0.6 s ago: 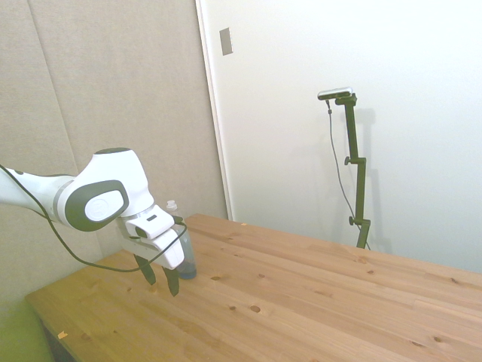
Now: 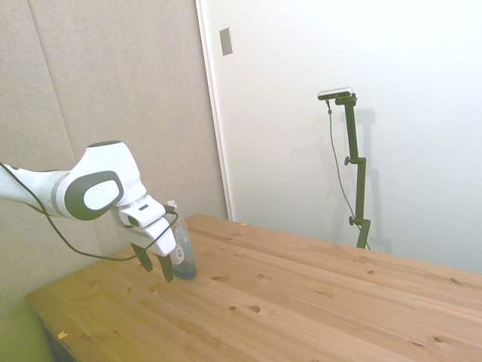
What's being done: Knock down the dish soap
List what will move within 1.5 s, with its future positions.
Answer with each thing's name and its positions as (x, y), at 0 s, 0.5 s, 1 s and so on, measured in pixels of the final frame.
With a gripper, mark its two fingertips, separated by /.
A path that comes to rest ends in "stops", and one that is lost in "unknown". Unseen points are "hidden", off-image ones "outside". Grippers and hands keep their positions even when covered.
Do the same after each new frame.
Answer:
clear dish soap bottle: (180, 246) (180, 246) (185, 243) (209, 245)
robot gripper: (150, 271)/(169, 282) (165, 254)/(178, 260) (173, 239)/(180, 243) (200, 227)/(205, 230)

